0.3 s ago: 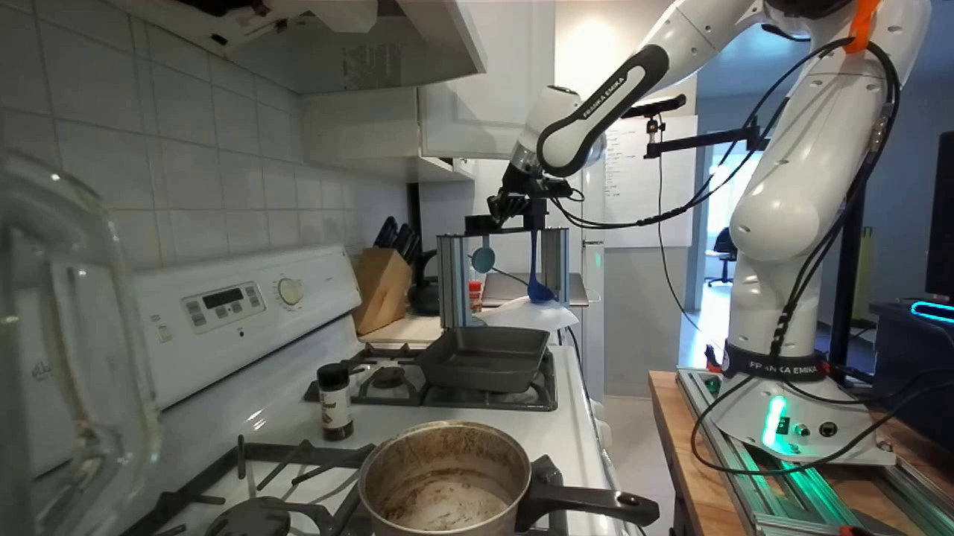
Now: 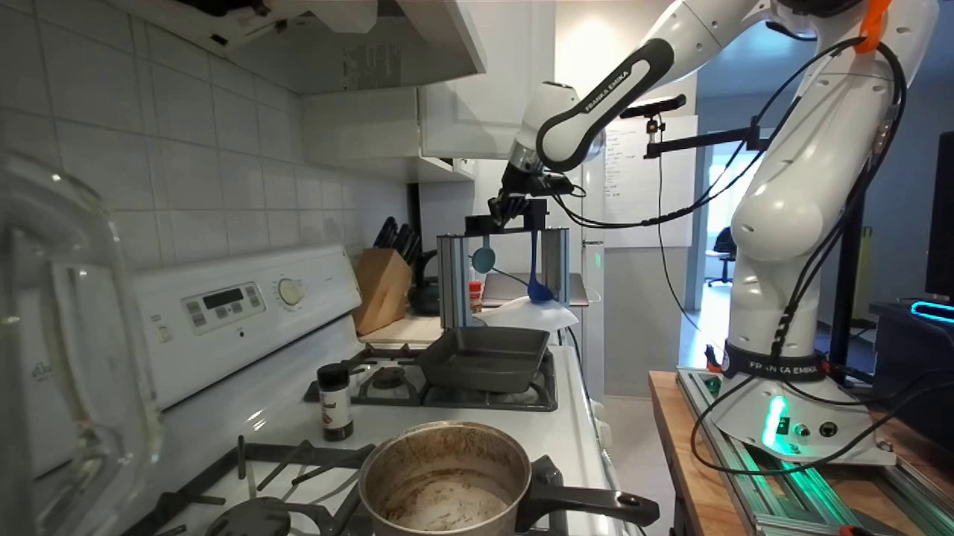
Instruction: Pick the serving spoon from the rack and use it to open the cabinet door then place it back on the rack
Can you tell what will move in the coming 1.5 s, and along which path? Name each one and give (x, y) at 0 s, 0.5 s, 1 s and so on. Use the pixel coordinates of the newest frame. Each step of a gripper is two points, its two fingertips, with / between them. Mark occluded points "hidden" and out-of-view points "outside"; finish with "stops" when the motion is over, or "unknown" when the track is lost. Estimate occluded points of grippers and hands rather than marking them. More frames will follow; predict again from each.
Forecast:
gripper: (496, 231)/(496, 231) (531, 224)/(522, 227) (559, 198)/(541, 204) (573, 166)/(561, 168)

